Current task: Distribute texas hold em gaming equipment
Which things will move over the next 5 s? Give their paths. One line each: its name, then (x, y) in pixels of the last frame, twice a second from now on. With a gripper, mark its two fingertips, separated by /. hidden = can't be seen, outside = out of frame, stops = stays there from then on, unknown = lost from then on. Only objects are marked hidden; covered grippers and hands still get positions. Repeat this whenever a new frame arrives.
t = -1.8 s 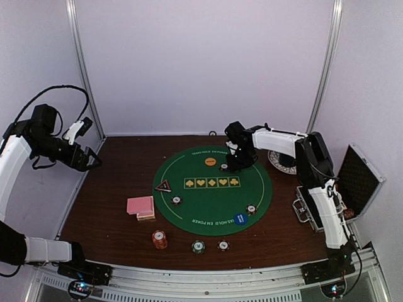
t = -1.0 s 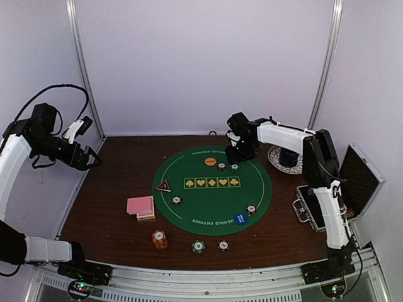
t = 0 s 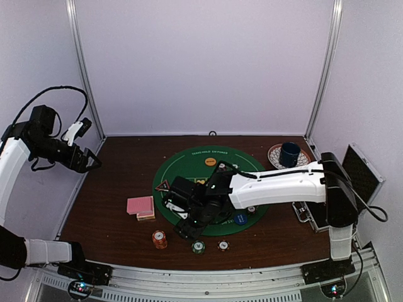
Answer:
robot's right gripper: (182, 235)/(195, 219) (185, 243)/(197, 228) (186, 245)/(198, 231) (193, 252)/(203, 238) (194, 251)/(201, 242) (192, 245)/(198, 236) (180, 211)/(187, 204) (182, 213)/(189, 207) (178, 211)/(186, 205) (179, 216)/(192, 205) (191, 253)/(203, 236)

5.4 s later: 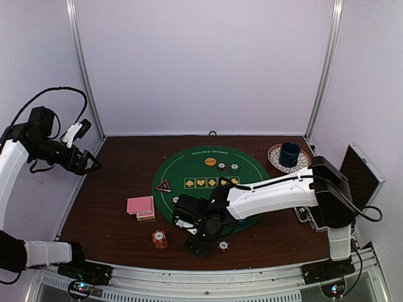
robot's right gripper: (194, 253)/(205, 237) (195, 258)/(205, 242) (195, 256)/(203, 244) (196, 253)/(202, 244) (212, 231)/(219, 223) (221, 230)/(227, 223) (217, 228)/(229, 216) (159, 229)/(173, 210) (155, 243)/(166, 224) (155, 246)/(165, 230) (156, 245)/(163, 232)

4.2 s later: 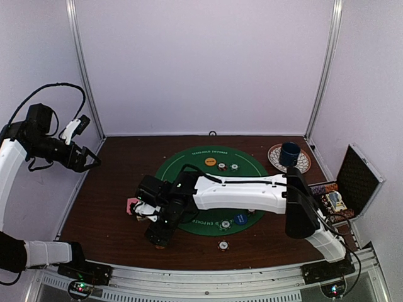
robot's right gripper: (153, 243)/(164, 225) (155, 246)/(164, 231) (156, 244)/(163, 233) (156, 246)/(163, 232) (156, 244)/(163, 233) (157, 244)/(163, 233) (157, 240)/(163, 231) (165, 202)/(172, 194) (177, 186)/(185, 180) (177, 189)/(184, 184) (174, 191)/(187, 183)

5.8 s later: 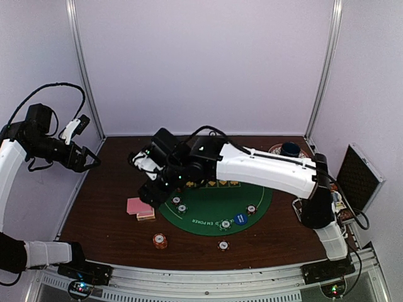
robot's right gripper: (143, 198)/(159, 181) (150, 243)/(161, 223) (154, 249)/(163, 231) (155, 247)/(162, 233) (156, 246)/(162, 234) (156, 244)/(161, 235) (157, 237)/(162, 228) (191, 172)/(199, 166) (210, 168)/(218, 164) (208, 172)/(216, 169) (205, 172)/(217, 167)

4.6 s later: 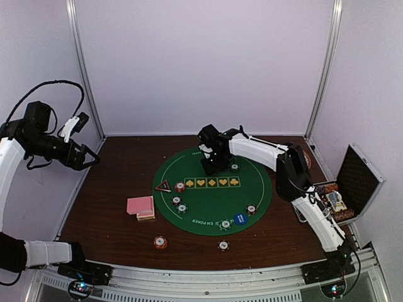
robot's right gripper: (208, 173)/(216, 169) (204, 172)/(217, 167) (189, 154)/(204, 146) (151, 227)/(165, 208) (157, 248)/(168, 229) (157, 250)/(164, 235) (159, 247)/(163, 238) (159, 236)/(164, 228) (197, 220)/(204, 213) (204, 226)/(211, 219) (202, 228)/(213, 217)

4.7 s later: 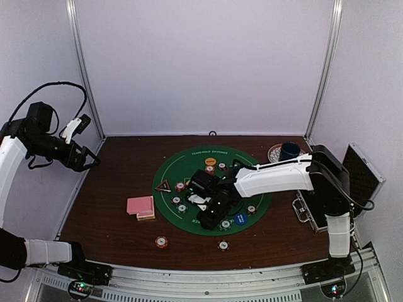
robot's left gripper: (86, 154)/(100, 162) (90, 161)/(102, 171) (101, 169)/(109, 182) (120, 183)/(123, 201) (130, 189)/(130, 209) (133, 192)/(131, 213) (134, 194)/(133, 215) (135, 197)/(134, 218) (135, 199)/(134, 220) (135, 202)/(134, 218) (135, 202)/(134, 215)
robot's right gripper: (204, 226)/(211, 220) (202, 228)/(215, 215) (200, 192)/(224, 179) (202, 181)/(227, 177) (194, 183)/(219, 179) (193, 183)/(219, 179) (194, 182)/(219, 178) (194, 181)/(220, 177) (195, 181)/(220, 177) (196, 184)/(220, 180) (194, 185)/(216, 182)

